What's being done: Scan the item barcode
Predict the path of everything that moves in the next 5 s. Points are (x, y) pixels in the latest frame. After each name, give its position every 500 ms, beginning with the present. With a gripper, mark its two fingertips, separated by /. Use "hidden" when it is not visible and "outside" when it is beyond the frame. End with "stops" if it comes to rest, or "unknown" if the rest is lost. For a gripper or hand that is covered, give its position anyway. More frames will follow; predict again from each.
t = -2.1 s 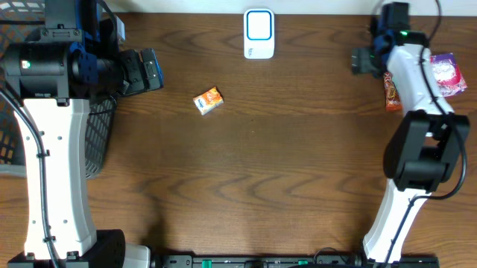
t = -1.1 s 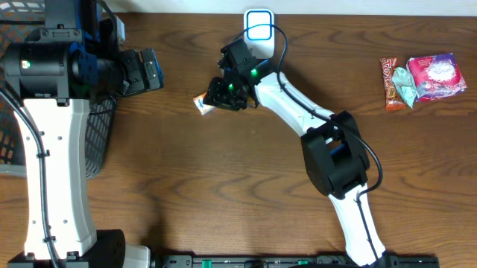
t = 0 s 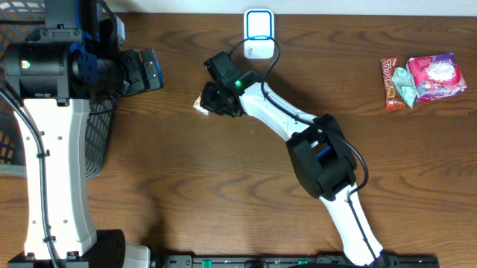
small orange tissue packet: (206, 102) (222, 116) hidden hidden hidden hidden (430, 45) hidden (430, 78) stops
robot's right gripper: (206, 106)/(207, 107) (220, 126)/(220, 126) (252, 117)/(252, 117) (277, 31)/(277, 31) (277, 15)/(277, 15) (346, 18)/(346, 18) (435, 63)/(437, 62) (413, 78)/(452, 77) (415, 54)/(462, 62) (382, 71)/(435, 75) (391, 140)/(452, 141)

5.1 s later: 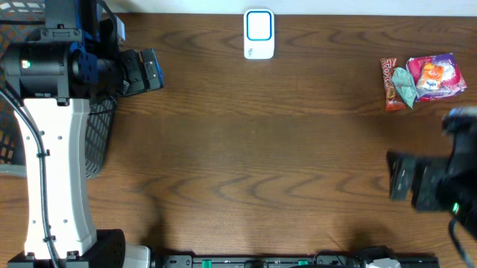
robot's right gripper: (386, 153)/(445, 153) (371, 193)/(424, 190) (371, 193)/(424, 190) (381, 198)/(436, 196) (394, 210)/(452, 210) (377, 192)/(435, 185) (359, 167)/(409, 159) (348, 155)/(393, 149) (342, 152)/(382, 150) stops

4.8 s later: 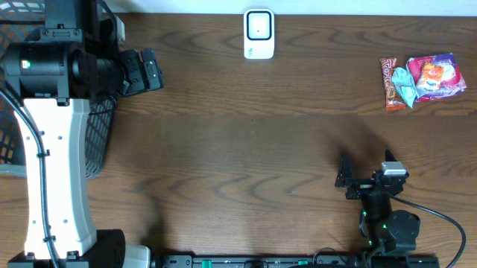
robot's left gripper: (117, 86)/(160, 75) (117, 86)/(160, 75) (117, 86)/(160, 75) (117, 86)/(160, 75) (117, 86)/(160, 75) (117, 87)/(160, 76) (119, 111)/(163, 102) (129, 138)/(171, 139) (131, 159)/(172, 164) (134, 146)/(175, 154) (130, 140)/(172, 148)

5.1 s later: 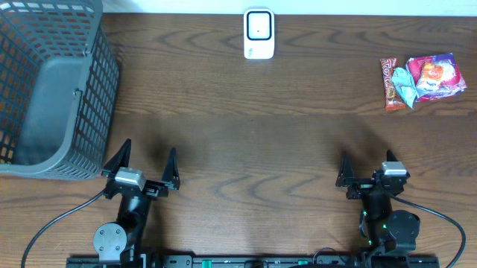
robot's left gripper: (130, 140)/(172, 148) (128, 151)/(167, 152) (120, 153)/(160, 152) stops

